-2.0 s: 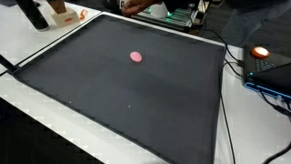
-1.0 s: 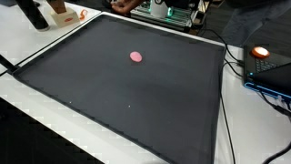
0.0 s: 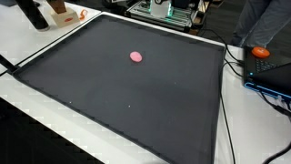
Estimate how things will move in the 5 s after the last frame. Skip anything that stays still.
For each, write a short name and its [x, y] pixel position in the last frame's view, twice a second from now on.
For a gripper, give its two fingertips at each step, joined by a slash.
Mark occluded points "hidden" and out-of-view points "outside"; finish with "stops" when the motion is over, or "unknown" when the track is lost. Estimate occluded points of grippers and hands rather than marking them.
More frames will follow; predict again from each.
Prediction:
white dough scraper: hidden hidden hidden [125, 4] [131, 15] [138, 31] [144, 46] [148, 55] [148, 58] [146, 59] [140, 56]
gripper: outside outside outside outside [133, 15]/[133, 15] [138, 32]/[139, 32] [144, 46]/[145, 46] [147, 53]/[148, 53] [147, 56]/[148, 56] [144, 56]/[145, 57] [138, 55]/[138, 56]

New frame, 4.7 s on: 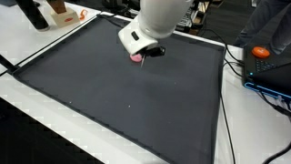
white dough scraper: [144, 58] [136, 54] [128, 50] [122, 46] [124, 40] [127, 35] [128, 34] [129, 35] [128, 36] [125, 36] [125, 33]
gripper: [142, 56]/[143, 56] [132, 54]/[133, 54] [124, 53]/[124, 53] [121, 50]/[122, 51] [123, 44]/[123, 44] [126, 39]/[126, 40] [128, 38]/[128, 38] [128, 40]/[128, 40] [126, 40]/[126, 41] [125, 40]/[125, 40] [121, 39]/[121, 39]

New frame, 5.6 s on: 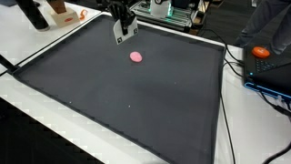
white dough scraper: [126, 29] [137, 18] [146, 10] [146, 16] [142, 37] [138, 50] [137, 54] [137, 55] [137, 55] [138, 53] [139, 52]
gripper: [124, 34]/[124, 34] [137, 20]/[138, 20] [147, 10]/[148, 10] [146, 16]/[147, 16] [142, 41]/[143, 41] [138, 52]/[139, 52] [138, 56]/[138, 56] [138, 56]/[139, 56] [138, 56]/[139, 56] [139, 54]/[140, 54] [140, 52]/[141, 52]

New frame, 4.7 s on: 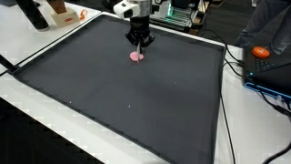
white dough scraper: [139, 52] [139, 52] [138, 54] [137, 59] [136, 64] [136, 67] [140, 62] [144, 58] [148, 53] [155, 49] [161, 45]
gripper: [140, 53]/[141, 53] [140, 52]/[141, 53] [139, 55]/[140, 55] [138, 60]/[139, 60] [136, 65]/[137, 65] [137, 68]/[138, 68] [139, 69]/[140, 69] [142, 66]/[143, 66] [149, 51]/[150, 52] [158, 35]/[158, 36] [160, 39]/[161, 40]

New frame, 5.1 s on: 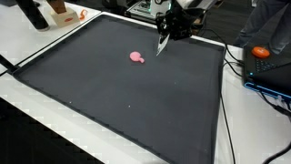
white dough scraper: [163, 44] [160, 53] [156, 59] [151, 60] [143, 60] [134, 56] [129, 51] [127, 45] [123, 39] [122, 36] [122, 36]
gripper: [160, 43]/[161, 43] [157, 53]/[158, 53] [154, 56]/[155, 57] [149, 59]/[150, 59] [142, 59]/[143, 59] [135, 56]/[136, 56] [130, 52]/[131, 52] [126, 48]/[126, 48] [123, 43]/[123, 43] [122, 41]/[122, 41] [122, 40]/[122, 40]

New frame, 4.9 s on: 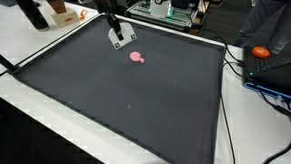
white dough scraper: [122, 36] [121, 36] [121, 37] [121, 37] [124, 38] [130, 43] [137, 50] [144, 55] [149, 57] [154, 60] [153, 58]
gripper: [122, 40]/[122, 40] [120, 40]/[121, 40] [121, 41]/[121, 41] [120, 42]/[120, 42] [122, 43]/[122, 43] [128, 45]/[128, 45] [137, 50]/[137, 50] [145, 54]/[146, 54] [151, 57]/[151, 57] stops

